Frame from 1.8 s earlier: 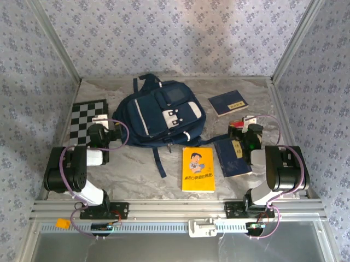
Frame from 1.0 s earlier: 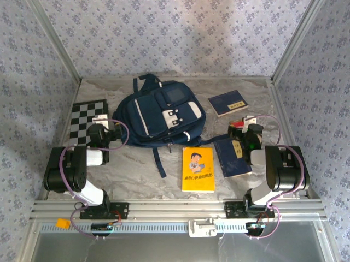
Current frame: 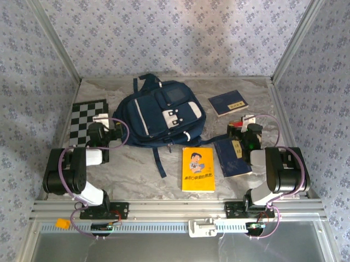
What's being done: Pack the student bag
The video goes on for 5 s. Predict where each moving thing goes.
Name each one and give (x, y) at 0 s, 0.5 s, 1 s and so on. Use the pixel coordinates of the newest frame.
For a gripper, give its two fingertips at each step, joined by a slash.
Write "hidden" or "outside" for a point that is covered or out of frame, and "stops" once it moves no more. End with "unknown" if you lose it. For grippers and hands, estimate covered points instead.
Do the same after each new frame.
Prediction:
robot's left gripper: (99, 126)/(118, 124) (93, 123)/(112, 119) (93, 134)/(108, 123) (113, 143)/(126, 132) (133, 151)/(148, 144) (143, 154)/(159, 151) (157, 154)/(171, 155) (161, 150)/(174, 152) (166, 142)/(175, 143) (169, 139)/(169, 139) (165, 139)/(165, 139)
robot's right gripper: (232, 125)/(251, 125) (237, 119)/(256, 120) (245, 124)/(260, 135) (210, 134)/(226, 141) (182, 136)/(196, 144) (177, 133)/(185, 139) (179, 132)/(180, 132) (180, 128)/(181, 129) (180, 127)/(180, 128) stops

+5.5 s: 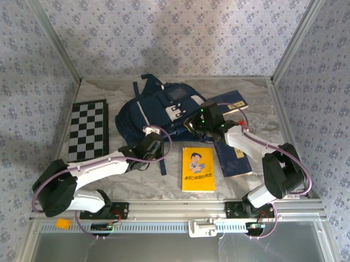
robot's left gripper: (158, 145)/(159, 145) (164, 144)/(164, 144) (168, 144)/(169, 144) (170, 144)/(170, 144) (167, 147)/(167, 147) (156, 152)/(156, 152) (170, 149)/(170, 149) (172, 148)/(172, 148) (171, 148)/(171, 148) (165, 148)/(165, 148) (165, 149)/(165, 149)
robot's right gripper: (186, 124)/(186, 124) (190, 114)/(192, 116) (187, 122)/(196, 133) (175, 129)/(179, 135) (177, 131)/(178, 132) (185, 123)/(187, 124) (178, 108)/(187, 113) (174, 123)/(186, 131) (173, 130)/(178, 135) (181, 131)/(181, 132) (189, 117)/(191, 118)

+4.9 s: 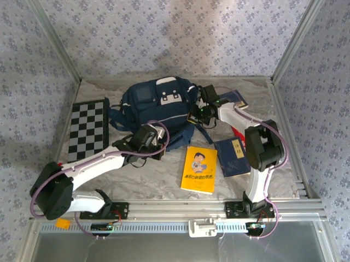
robot's left gripper: (163, 150)/(163, 150) (167, 146)/(167, 146) (168, 146)/(168, 146) (167, 146)/(167, 146) (145, 139)/(145, 139) (131, 130)/(131, 130) (129, 121)/(129, 121) (123, 130)/(131, 125) (152, 152)/(164, 149) (172, 167)/(183, 166) (180, 170)/(189, 168)
robot's right gripper: (190, 119)/(190, 119) (188, 120)/(199, 125) (175, 133)/(187, 140) (181, 136)/(182, 136) (187, 129)/(188, 130) (187, 133)/(187, 134) (180, 136)/(180, 137) (175, 133)/(188, 138) (198, 154)/(211, 157) (208, 169)/(220, 174) (203, 166)/(213, 171)

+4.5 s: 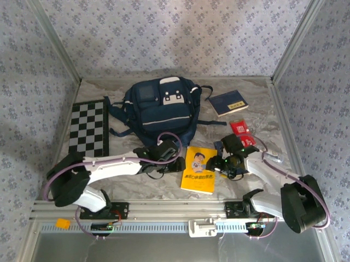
yellow book with cartoon cover: (199, 170) (199, 170) (198, 170) (197, 170) (197, 169) (198, 168) (196, 155) (194, 142) (192, 128) (193, 120) (193, 112)
robot's left gripper: (172, 167)/(183, 166) (180, 170)/(189, 168) (183, 171)/(191, 169) (183, 171)/(191, 169) (183, 171)/(190, 169) (183, 171)/(191, 169) (184, 165)/(195, 163) (173, 149)/(184, 145) (180, 138)/(184, 136) (181, 133)/(182, 132) (184, 121)/(185, 121)
robot's right gripper: (208, 169)/(220, 174) (203, 166)/(213, 171) (203, 170)/(213, 176) (203, 169)/(210, 174) (205, 170)/(209, 172) (208, 170)/(208, 170) (211, 166)/(211, 166) (210, 145)/(210, 145) (204, 132)/(204, 132) (204, 130)/(207, 133) (199, 124)/(205, 133)

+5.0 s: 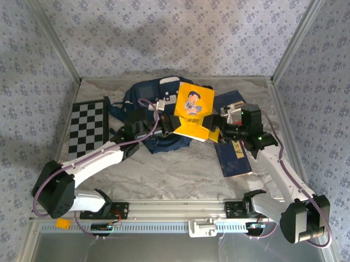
yellow book with cartoon cover: (193, 112) (191, 111) (189, 111) (195, 122) (209, 137) (213, 141) (214, 140) (214, 140) (214, 139) (213, 138) (207, 138)
robot's left gripper: (184, 122)/(185, 121) (183, 119)/(184, 119) (180, 122)/(181, 121) (172, 132)/(181, 131) (168, 136)/(179, 146) (174, 129)/(182, 141) (174, 124)/(181, 132) (175, 127)/(180, 131) (178, 132)/(179, 133) (179, 128)/(179, 128) (180, 121)/(180, 122)
robot's right gripper: (199, 124)/(206, 134) (198, 115)/(201, 124) (198, 122)/(199, 124) (203, 130)/(204, 131) (216, 146)/(217, 147) (220, 148)/(221, 148) (220, 147)/(221, 147) (220, 146)/(221, 147) (220, 146)/(221, 147) (219, 146)/(220, 147) (211, 141)/(212, 142)

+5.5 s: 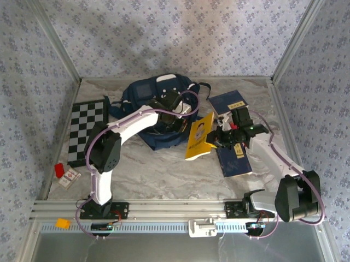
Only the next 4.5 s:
navy blue backpack: (161, 109) (161, 109) (161, 109) (162, 110) (163, 112) (162, 111) (162, 111) (164, 114) stops
yellow book with cartoon cover: (200, 137) (200, 138) (201, 139) (194, 137) (186, 133) (180, 123) (181, 122) (172, 115) (168, 111) (168, 112)
robot's left gripper: (182, 128)/(182, 128) (181, 125)/(184, 126) (183, 127)/(183, 127) (181, 115)/(181, 115) (182, 97)/(182, 97) (178, 116)/(182, 118) (180, 123)/(180, 123) (176, 100)/(176, 101) stops
robot's right gripper: (205, 142)/(205, 142) (205, 143)/(206, 144) (206, 144)/(207, 144) (210, 146)/(211, 146) (192, 139)/(193, 140) (186, 127)/(186, 128) (186, 127)/(186, 128) (177, 126)/(178, 127) (171, 117)/(175, 119) (174, 131)/(180, 132)

